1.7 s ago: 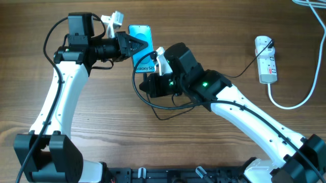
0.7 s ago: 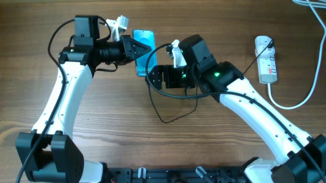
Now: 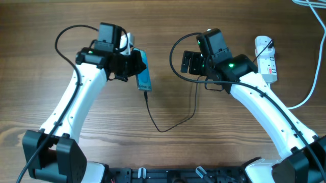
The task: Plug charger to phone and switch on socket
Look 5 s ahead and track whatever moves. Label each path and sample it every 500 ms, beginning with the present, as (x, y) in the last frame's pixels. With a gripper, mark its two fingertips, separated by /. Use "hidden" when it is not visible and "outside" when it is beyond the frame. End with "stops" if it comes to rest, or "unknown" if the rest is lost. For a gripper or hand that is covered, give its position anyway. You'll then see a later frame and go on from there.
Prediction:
blue-screen Galaxy phone: (142, 70) (146, 73) (149, 76) (153, 78) (154, 79) (155, 79) stops
robot's left gripper: (144, 67)/(144, 66) (147, 76)/(147, 76) (149, 73)/(150, 73) (151, 76)/(156, 75) (149, 76)/(157, 75) (148, 76)/(157, 75) (146, 76)/(155, 75) (105, 79)/(125, 70) stops
robot's right gripper: (184, 61)/(210, 64) (185, 60)/(210, 64) (185, 60)/(210, 64) (185, 60)/(210, 64) (185, 60)/(210, 64) (185, 60)/(210, 64) (185, 60)/(210, 64) (185, 60)/(210, 64) (184, 52)/(209, 58) (306, 27)/(325, 53) (281, 64)/(299, 81)

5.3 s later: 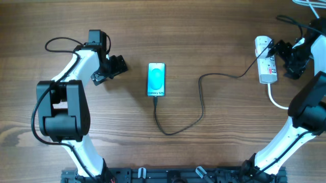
robot's right gripper: (267, 57)/(284, 74) (263, 49)/(279, 66) (266, 52)/(282, 70) (271, 46)/(287, 65) (262, 64)/(278, 81) (281, 61)/(296, 80) (276, 60)/(289, 79) (274, 62)/(288, 80) (274, 61)/(290, 77) (279, 58)/(296, 74) (277, 58)/(294, 73)

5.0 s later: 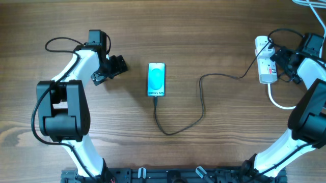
robot's right gripper: (277, 58)/(294, 73) (275, 59)/(292, 74) (276, 57)/(293, 73) (275, 58)/(292, 74) (274, 59)/(290, 74) (273, 59)/(290, 74) (271, 60)/(289, 75) (278, 56)/(299, 71) (278, 56)/(299, 71) (310, 29)/outside (258, 68)/(284, 81)

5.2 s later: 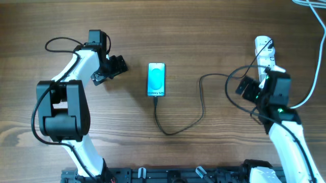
robot's left gripper: (105, 80)/(125, 70) (105, 80)/(125, 70) (105, 80)/(125, 70) (105, 80)/(125, 70) (105, 80)/(125, 70) (84, 56)/(109, 44) (89, 93)/(113, 83) (102, 89)/(123, 84) (106, 102)/(126, 97) (107, 111)/(127, 107) (99, 99)/(123, 101)
robot's right gripper: (242, 81)/(265, 91) (232, 101)/(253, 109) (231, 100)/(254, 104) (232, 94)/(260, 92) stops

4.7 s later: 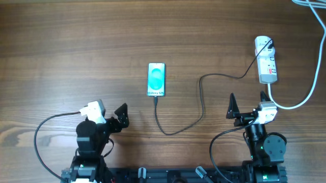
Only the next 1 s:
robot's left gripper: (105, 109)/(126, 105) (90, 96)/(117, 98) (85, 95)/(114, 98)

